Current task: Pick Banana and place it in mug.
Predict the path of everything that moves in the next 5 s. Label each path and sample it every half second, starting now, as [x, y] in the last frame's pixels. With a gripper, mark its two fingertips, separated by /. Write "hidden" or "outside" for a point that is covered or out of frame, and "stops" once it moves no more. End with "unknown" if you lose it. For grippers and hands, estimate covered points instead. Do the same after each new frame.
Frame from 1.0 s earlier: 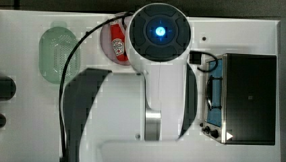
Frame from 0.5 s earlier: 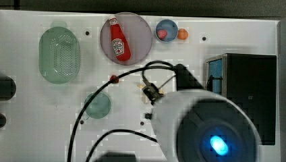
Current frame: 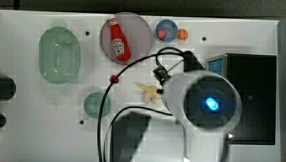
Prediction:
peeled yellow banana: [151, 93] hidden hidden hidden hidden [154, 91] [145, 86] [105, 105] [93, 103] [97, 102] [98, 103]
gripper: [180, 102]/[162, 78] [161, 110]/[147, 95] [157, 104]/[142, 94] [154, 101]/[145, 95] [152, 102]/[146, 99] [159, 98]/[150, 93] [136, 95]/[126, 89] [95, 115]/[86, 109] [81, 107]/[74, 101] [94, 111]/[83, 100] [98, 111]/[84, 96]

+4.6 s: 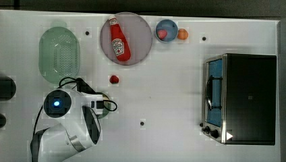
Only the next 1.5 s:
gripper: [95, 112]/[82, 99] [98, 111]/[84, 96] [118, 106]/[103, 85] [169, 103]/[154, 74]

